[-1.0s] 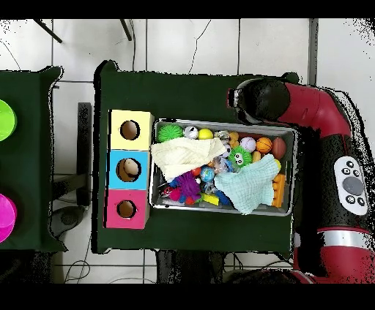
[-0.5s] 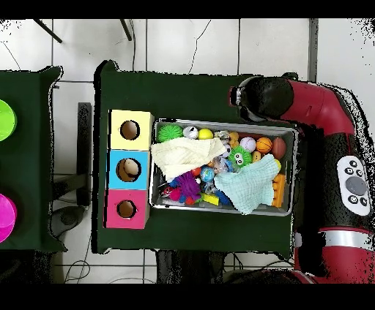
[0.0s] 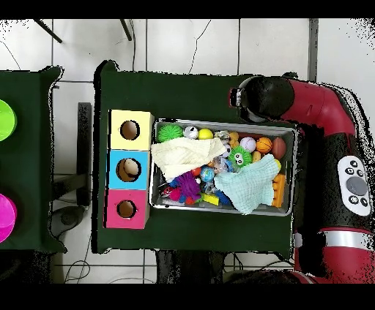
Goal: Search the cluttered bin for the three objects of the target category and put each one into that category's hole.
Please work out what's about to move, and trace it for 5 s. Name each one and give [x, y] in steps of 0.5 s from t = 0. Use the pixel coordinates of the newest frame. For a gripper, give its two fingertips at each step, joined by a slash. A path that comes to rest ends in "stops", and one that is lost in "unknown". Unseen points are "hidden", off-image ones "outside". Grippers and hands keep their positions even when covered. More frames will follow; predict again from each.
gripper: [240, 97]/[252, 98] [241, 96]/[254, 97] [241, 96]/[254, 96] [237, 98]/[249, 98] [231, 100]/[243, 100] [229, 104]/[242, 104] [230, 103]/[243, 103] [226, 103]/[239, 102] [222, 103]/[234, 102] [224, 101]/[235, 101] [229, 94]/[241, 94]

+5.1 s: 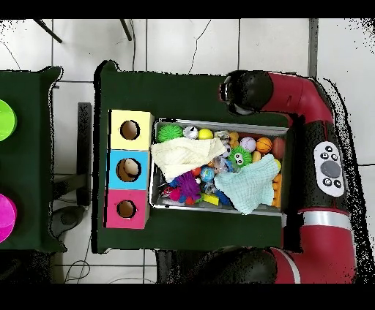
gripper: [231, 92]/[243, 91] [237, 87]/[250, 86] [243, 98]/[256, 98] [245, 108]/[258, 107] [243, 115]/[256, 114] [242, 117]/[255, 116] [238, 116]/[250, 116] [231, 119]/[243, 119] [228, 122]/[239, 122] [227, 122]/[238, 122] [231, 116]/[242, 116]

